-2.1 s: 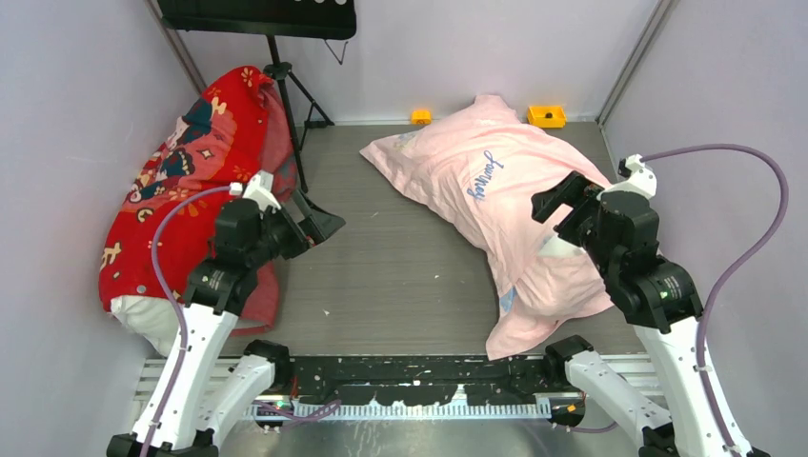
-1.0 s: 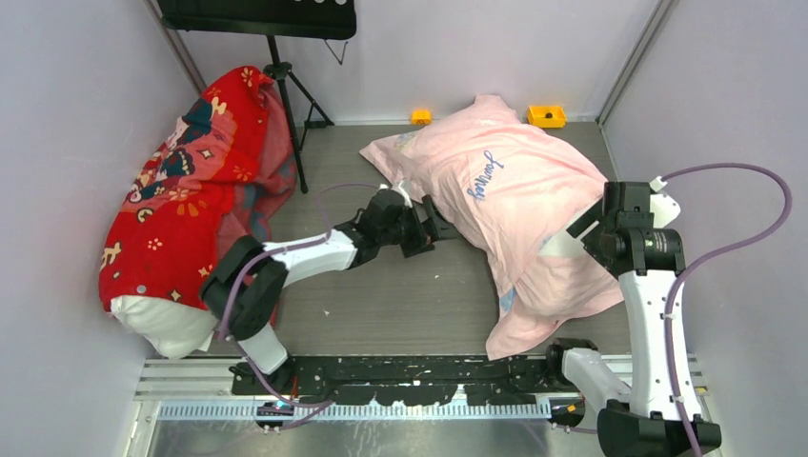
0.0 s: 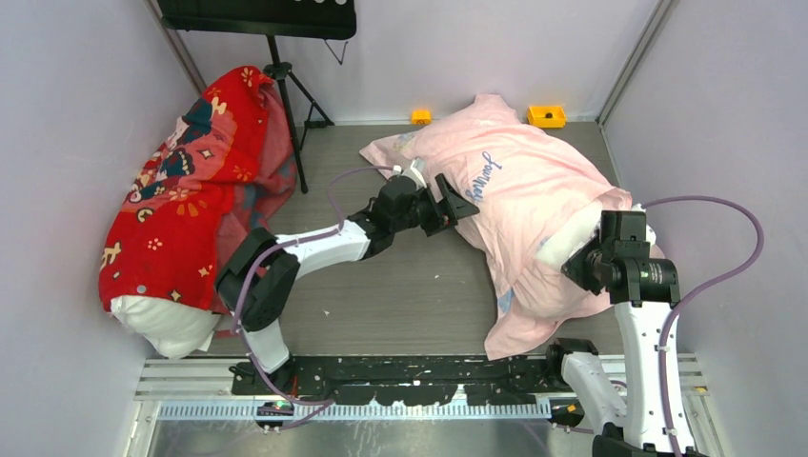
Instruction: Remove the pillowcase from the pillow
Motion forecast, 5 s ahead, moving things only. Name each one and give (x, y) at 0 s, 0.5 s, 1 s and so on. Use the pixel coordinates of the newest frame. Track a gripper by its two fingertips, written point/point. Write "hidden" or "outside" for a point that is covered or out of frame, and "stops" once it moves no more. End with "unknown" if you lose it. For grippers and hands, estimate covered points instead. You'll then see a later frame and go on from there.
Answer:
pink pillowcase: (515, 212) (516, 212) (498, 220) (495, 215) (494, 213) (470, 231) (443, 246) (437, 220) stops
white pillow: (518, 212) (519, 212) (499, 217) (497, 215) (497, 215) (470, 228) (443, 243) (435, 216) stops
robot's left gripper: (459, 223)/(479, 211) (479, 216)/(479, 216) (400, 217)/(404, 215) (427, 222)/(453, 214) (457, 233)/(459, 232) (424, 254)/(426, 254) (423, 288)/(425, 288) (415, 251)/(439, 255) (407, 239)/(435, 250) (446, 231)/(474, 250) (480, 245)/(505, 268)
robot's right gripper: (565, 271)/(565, 271) (554, 265)/(554, 265) (479, 261)/(479, 261) (486, 256)/(486, 256) (508, 276)/(508, 276) (519, 278)/(550, 302) (491, 263)/(523, 283) (503, 182)/(534, 201) (514, 239)/(543, 258) (495, 250)/(519, 264) (523, 281)/(523, 281)

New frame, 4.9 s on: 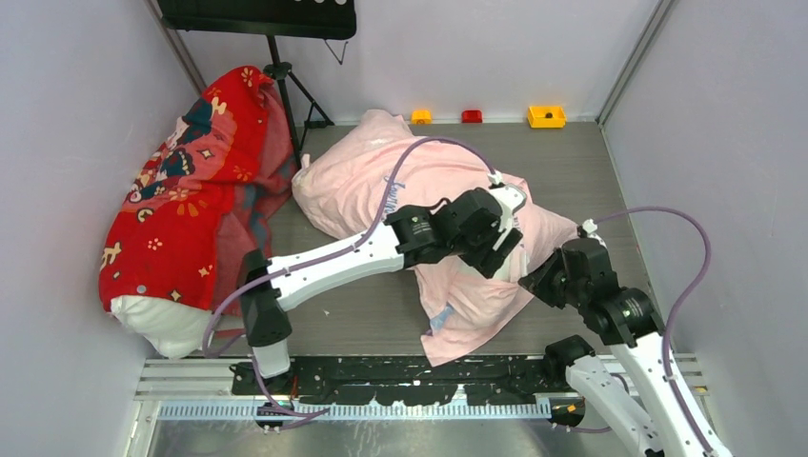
pink pillowcase: (432, 223) (434, 225) (433, 224) (429, 212) (423, 206) (419, 205) (422, 202) (428, 196) (431, 193) (434, 192) (437, 188)
white pillow: (431, 220) (431, 220) (431, 217) (427, 202) (423, 197) (423, 198) (424, 194) (427, 187) (428, 183) (428, 180) (428, 174)
robot's left gripper: (478, 244)/(503, 266) (481, 252)/(507, 281) (466, 249)/(475, 255) (464, 220)/(466, 220) (459, 221)/(460, 221) (470, 216)/(471, 216) (470, 215)/(472, 215) (477, 202)/(478, 202) (465, 194)/(467, 195) (461, 191)/(462, 191) (456, 171)/(457, 171)
robot's right gripper: (522, 281)/(522, 282) (527, 283)/(527, 283) (526, 288)/(526, 288) (513, 279)/(513, 279) (495, 277)/(496, 278) (477, 259)/(502, 276) (470, 250)/(496, 271) (475, 290)/(493, 306) (478, 276)/(501, 294) (476, 268)/(504, 280) (471, 267)/(493, 276)

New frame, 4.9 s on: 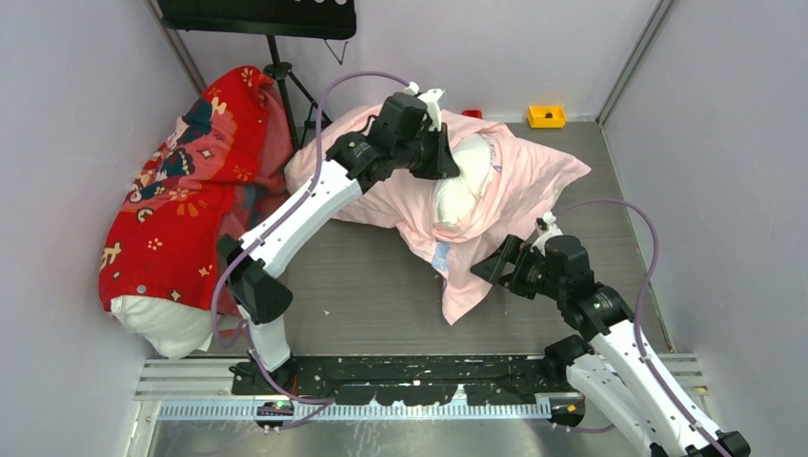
pink pillowcase: (436, 189) (447, 181) (444, 175) (430, 188) (414, 205) (413, 210) (413, 210) (405, 211) (397, 214) (391, 212) (382, 206)
white pillow: (428, 175) (432, 166) (427, 162) (412, 179) (413, 199) (411, 208) (409, 212) (416, 212) (420, 213) (415, 218) (408, 230)
robot's left gripper: (456, 171)/(457, 171) (452, 161)/(453, 161) (417, 134)/(418, 134) (395, 158)/(396, 158) (441, 192)/(442, 192) (442, 221)/(443, 221) (441, 232)/(442, 232) (428, 227)/(429, 227) (402, 216)/(403, 216) (411, 229)/(424, 237) (442, 230)/(470, 270)
robot's right gripper: (472, 270)/(497, 280) (477, 252)/(477, 252) (497, 266)/(497, 266) (491, 250)/(516, 264) (502, 218)/(530, 230) (492, 206)/(524, 218) (479, 214)/(511, 223) (526, 238)/(544, 245) (530, 250)/(538, 255) (494, 236)/(497, 239) (488, 225)/(490, 228)

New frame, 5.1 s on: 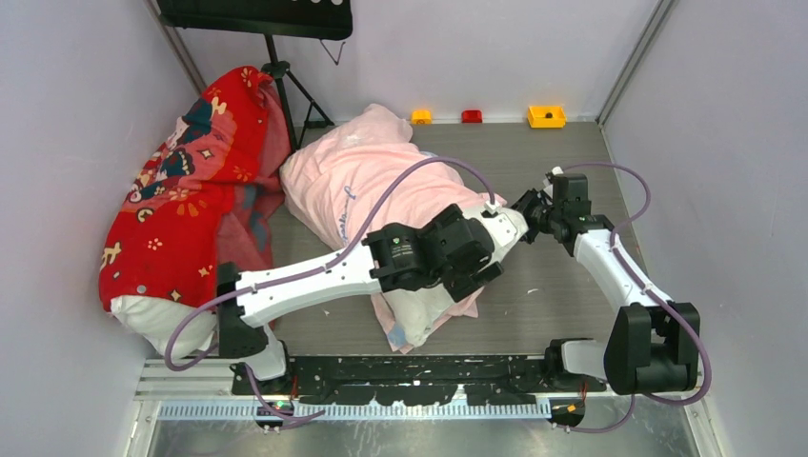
pink pillowcase: (379, 205) (378, 205) (375, 204) (370, 197) (374, 202) (379, 208) (383, 212) (386, 211) (397, 208) (411, 212) (413, 218)
white pillow: (407, 234) (408, 237) (419, 249) (432, 249) (433, 251) (434, 252) (434, 254) (436, 253) (447, 251) (458, 255) (462, 256)
robot's left gripper: (441, 239)/(468, 278) (431, 265)/(437, 271) (443, 287)/(444, 288) (458, 287)/(459, 288) (464, 266)/(474, 278) (423, 236)/(446, 257) (416, 249)/(437, 266) (417, 245)/(418, 245) (392, 227)/(392, 227) (364, 215)/(364, 215) (369, 245)/(403, 259)
robot's right gripper: (488, 224)/(490, 226) (487, 223)/(489, 225) (475, 207)/(475, 207) (458, 164)/(461, 167) (502, 124)/(526, 143) (498, 186)/(527, 200) (464, 269)/(499, 271) (488, 268)/(488, 268) (502, 255)/(503, 255) (532, 254)/(532, 254) (517, 249)/(517, 249)

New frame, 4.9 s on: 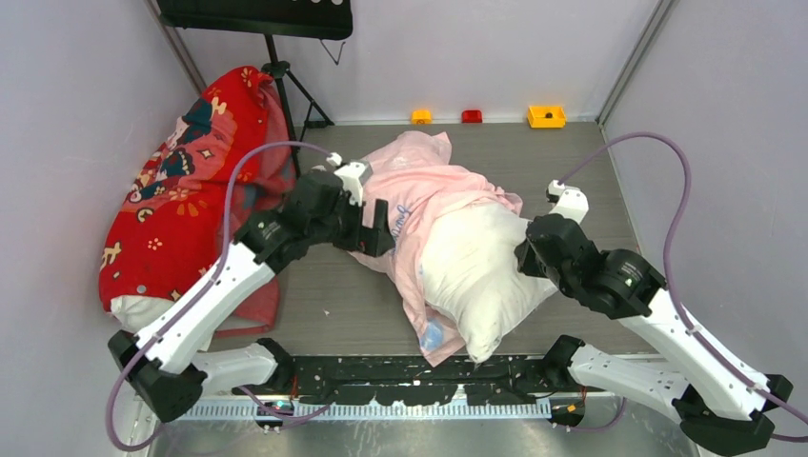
pink pillowcase: (414, 218) (405, 215) (409, 218) (404, 214) (393, 205) (391, 207) (386, 216) (382, 224) (384, 224) (391, 221) (397, 218)
white pillow: (462, 256) (460, 255) (465, 252) (459, 255) (444, 263) (448, 258) (458, 246) (468, 234) (474, 234) (479, 232) (484, 231)
robot's left gripper: (361, 233)/(395, 244) (377, 267)/(413, 280) (365, 240)/(366, 240) (346, 220)/(347, 220) (346, 219)/(347, 219) (346, 222)/(346, 222) (345, 225)/(346, 225) (341, 210)/(342, 210) (322, 208)/(347, 209) (341, 247)/(372, 249) (300, 237)/(328, 211)
robot's right gripper: (520, 250)/(520, 250) (511, 249)/(512, 249) (536, 232)/(536, 232) (536, 235)/(537, 235) (477, 231)/(518, 223) (400, 270)/(436, 251) (430, 265)/(431, 265) (496, 207)/(497, 207) (508, 209)/(509, 209) (499, 202)/(500, 202) (503, 207)/(504, 207)

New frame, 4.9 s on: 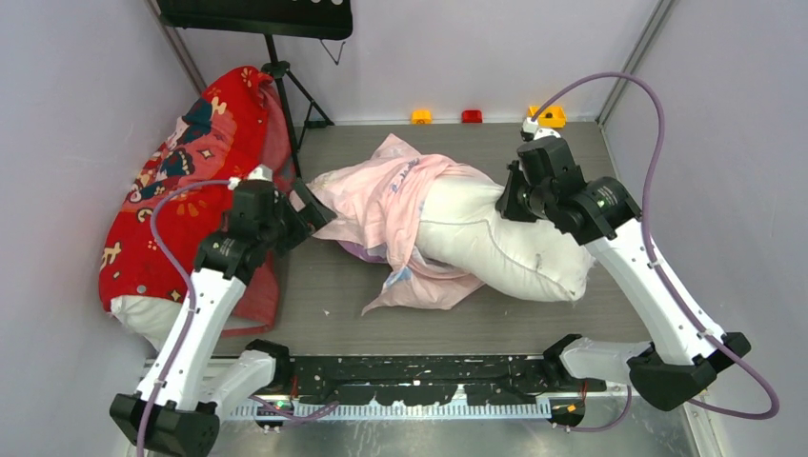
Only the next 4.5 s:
pink pillowcase: (396, 218) (398, 216) (399, 214) (406, 218) (406, 214) (393, 218) (379, 230) (365, 248) (365, 253) (366, 255)
white pillow: (484, 231) (490, 233) (496, 235) (510, 236) (519, 232) (501, 235) (481, 255) (464, 281) (462, 287) (462, 289)
robot's left gripper: (305, 237)/(335, 215) (309, 235)/(323, 205) (305, 201)/(305, 200) (267, 191)/(267, 190) (251, 184)/(252, 183) (265, 179)/(266, 178) (256, 193)/(282, 174) (321, 181)/(347, 172) (380, 212)/(403, 209) (374, 247)/(394, 245)
robot's right gripper: (502, 205)/(503, 205) (505, 210)/(506, 210) (514, 211)/(515, 211) (552, 201)/(553, 201) (577, 195)/(578, 195) (542, 199)/(543, 199) (483, 214)/(521, 212) (464, 244)/(495, 247) (456, 267)/(482, 274) (470, 222)/(506, 228)

